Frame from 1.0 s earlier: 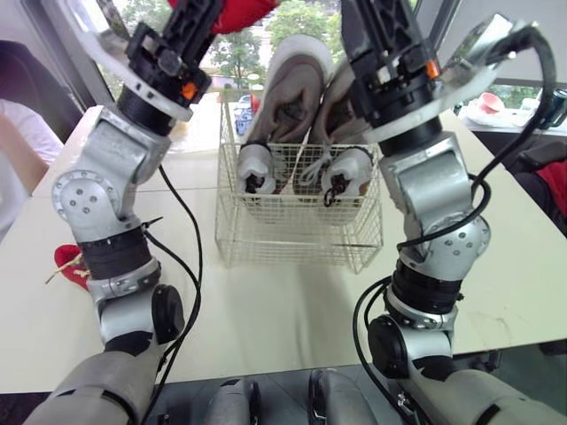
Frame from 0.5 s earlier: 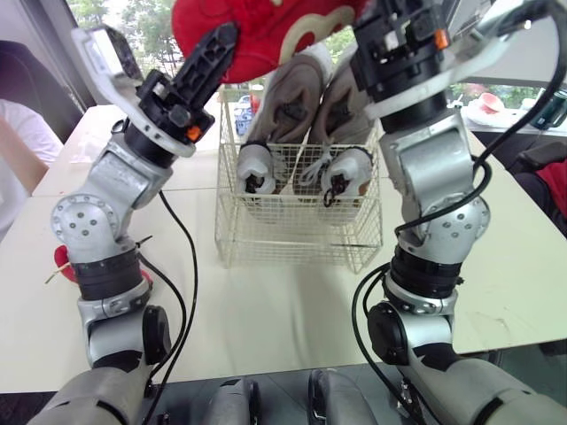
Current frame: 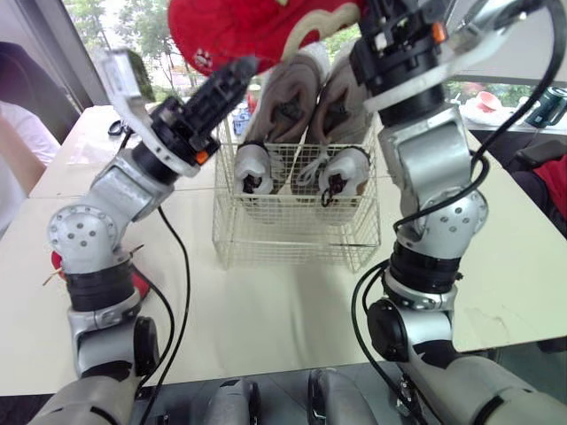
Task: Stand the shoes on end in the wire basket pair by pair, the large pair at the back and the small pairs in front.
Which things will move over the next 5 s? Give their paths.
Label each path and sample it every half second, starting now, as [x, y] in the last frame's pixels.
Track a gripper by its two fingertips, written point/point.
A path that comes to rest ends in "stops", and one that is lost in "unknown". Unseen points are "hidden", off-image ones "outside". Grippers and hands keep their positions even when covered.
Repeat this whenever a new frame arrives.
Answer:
small red shoe: [267, 23] [328, 106] [372, 182] [356, 220] stops
small red shoe: [104, 278] [104, 278] [104, 278] [104, 278] [104, 278] [104, 277] [106, 274] [108, 272] [154, 209] [213, 131] [246, 145]
left gripper: [256, 58]/[239, 62] [254, 148]/[233, 141] [251, 219]/[227, 203] [242, 211]/[217, 198] [195, 187]/[175, 180] [97, 176]/[90, 170] [97, 214]/[91, 207] [96, 252]/[91, 243] [142, 194]/[135, 187] [199, 112]/[189, 108] [234, 127]/[224, 123]
right gripper: outside outside [361, 161]/[363, 135] [347, 214]/[346, 178] [370, 205]/[364, 149] [353, 239]/[321, 170] [348, 247]/[323, 183] [342, 255]/[325, 196] [343, 239]/[333, 186] [345, 217]/[342, 170] [348, 206]/[350, 163]

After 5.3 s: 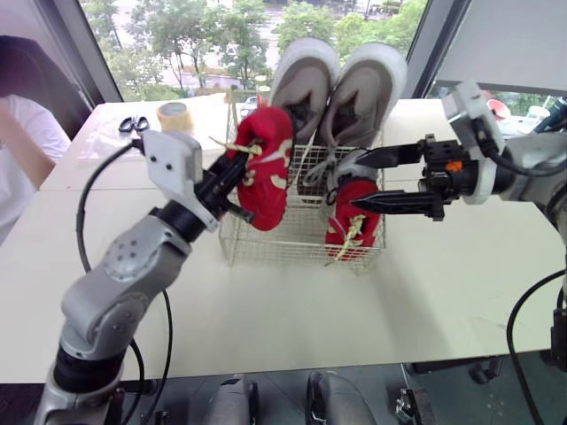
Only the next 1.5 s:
small red shoe: [263, 166] [259, 197] [257, 215] [260, 215]
left gripper: [252, 151]/[242, 147] [251, 195]/[239, 185] [233, 241]/[216, 226] [189, 287]/[162, 272]
right gripper: [350, 202]/[354, 160] [351, 211]/[353, 171] [370, 216]/[371, 182] [415, 215]/[417, 195]

